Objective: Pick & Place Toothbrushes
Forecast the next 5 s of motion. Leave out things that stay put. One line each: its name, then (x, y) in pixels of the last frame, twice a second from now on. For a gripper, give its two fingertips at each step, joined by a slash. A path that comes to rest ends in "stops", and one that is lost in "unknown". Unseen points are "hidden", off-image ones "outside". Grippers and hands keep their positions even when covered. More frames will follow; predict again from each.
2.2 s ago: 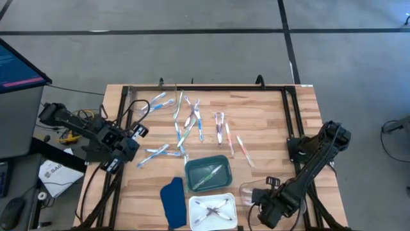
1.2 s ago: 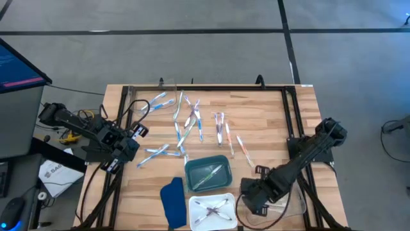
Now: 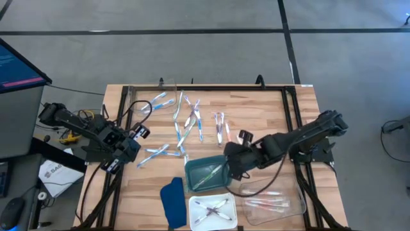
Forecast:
robot's left gripper: (133, 160)/(133, 161) (143, 153)/(143, 153) (161, 135)/(161, 135) (179, 109)/(179, 110) (183, 112)/(183, 113) (176, 106)/(176, 106) (179, 105)/(179, 106) stops
robot's right gripper: (228, 154)/(228, 154) (229, 141)/(229, 140) (222, 127)/(222, 127) (212, 110)/(212, 110) (206, 107)/(207, 106) (196, 111)/(199, 108) (196, 112)/(199, 108) (196, 113)/(200, 109) (196, 117)/(200, 113) (198, 118)/(202, 114) (199, 120)/(203, 116)

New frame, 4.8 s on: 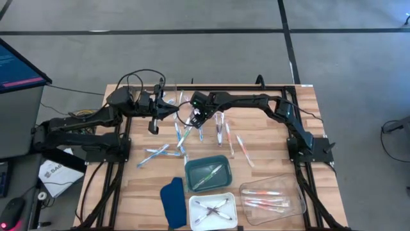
purple toothbrush: (221, 128) (221, 128) (221, 128) (221, 128) (221, 128) (220, 128) (218, 128) (217, 128) (212, 124) (207, 120) (202, 116)
robot's right gripper: (199, 119)/(203, 115) (199, 121)/(203, 117) (196, 122)/(200, 118) (206, 128)/(210, 124) (215, 128)/(219, 123) (218, 128)/(222, 123) (216, 129)/(219, 126) (215, 127)/(216, 127) (212, 124)/(212, 124) (207, 110)/(207, 110) (201, 115)/(201, 115)

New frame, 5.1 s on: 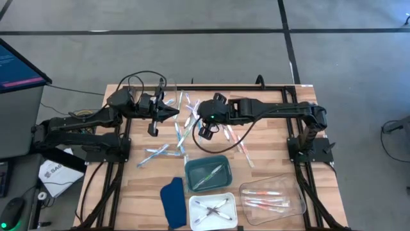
purple toothbrush: (201, 116) (208, 139) (208, 154) (201, 182) (202, 200) (207, 204) (212, 208) stops
robot's left gripper: (180, 111)/(180, 111) (180, 111)/(180, 111) (179, 110)/(179, 110) (177, 122)/(177, 123) (157, 162)/(157, 163) (148, 174)/(148, 175) stops
robot's right gripper: (201, 116)/(201, 116) (209, 135)/(209, 135) (210, 157)/(210, 157) (203, 184)/(203, 184) (206, 207)/(206, 207) (213, 210)/(213, 210) (210, 211)/(210, 211) (213, 213)/(213, 213) (213, 210)/(213, 210) stops

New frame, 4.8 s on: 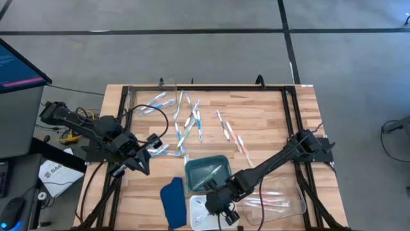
robot's left gripper: (149, 174)/(148, 174) (149, 174)/(148, 174) (149, 174)/(148, 174) (149, 174)/(148, 174) (149, 174)/(148, 175) (149, 175)/(149, 175) (170, 158)/(170, 159) (187, 131)/(187, 131) (164, 140)/(164, 141) (152, 158)/(153, 160) (150, 153)/(152, 157)
robot's right gripper: (212, 209)/(212, 209) (211, 211)/(210, 209) (209, 213)/(206, 207) (204, 213)/(201, 207) (208, 194)/(206, 188) (209, 174)/(207, 169) (213, 154)/(212, 148) (224, 133)/(224, 127) (225, 122)/(226, 116) (226, 114)/(227, 109) (226, 118)/(226, 113)

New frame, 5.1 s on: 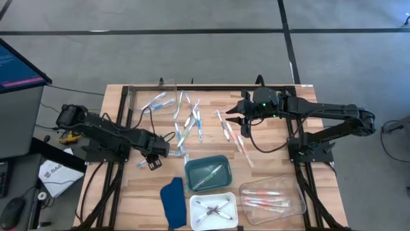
blue toothbrush: (153, 155) (156, 151) (160, 147) (163, 141) (160, 116) (157, 94) (156, 96) (155, 100) (155, 102) stops
robot's left gripper: (151, 152)/(153, 157) (153, 156)/(155, 160) (157, 157)/(157, 157) (169, 138)/(169, 139) (160, 95)/(160, 95) (158, 95)/(158, 95) (156, 97)/(156, 98) (157, 101)/(157, 101) (156, 105)/(156, 105) (153, 98)/(154, 103) (150, 84)/(154, 90)

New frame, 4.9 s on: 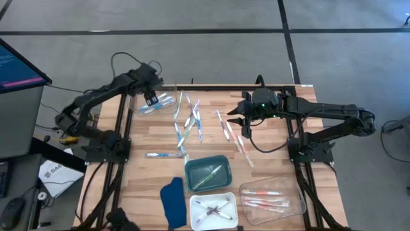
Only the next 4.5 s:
blue toothbrush: (163, 155) (163, 155) (163, 155) (163, 155) (163, 155) (163, 155) (163, 155) (163, 155) (162, 155) (150, 154)
blue toothbrush: (199, 125) (199, 125) (199, 125) (199, 125) (199, 125) (199, 125) (199, 125) (199, 125) (199, 125) (209, 130)
robot's left gripper: (148, 85)/(152, 92) (158, 88)/(162, 94) (172, 104)/(175, 111) (191, 117)/(192, 125) (195, 118)/(196, 125) (192, 121)/(193, 128) (184, 129)/(186, 135) (184, 133)/(186, 137) (182, 135)/(184, 140) (184, 137)/(184, 138)
robot's right gripper: (227, 120)/(228, 115) (227, 120)/(228, 115) (229, 121)/(229, 116) (229, 121)/(229, 116) (220, 111)/(220, 105) (213, 109)/(214, 104) (214, 112)/(215, 107) (218, 116)/(219, 111) stops

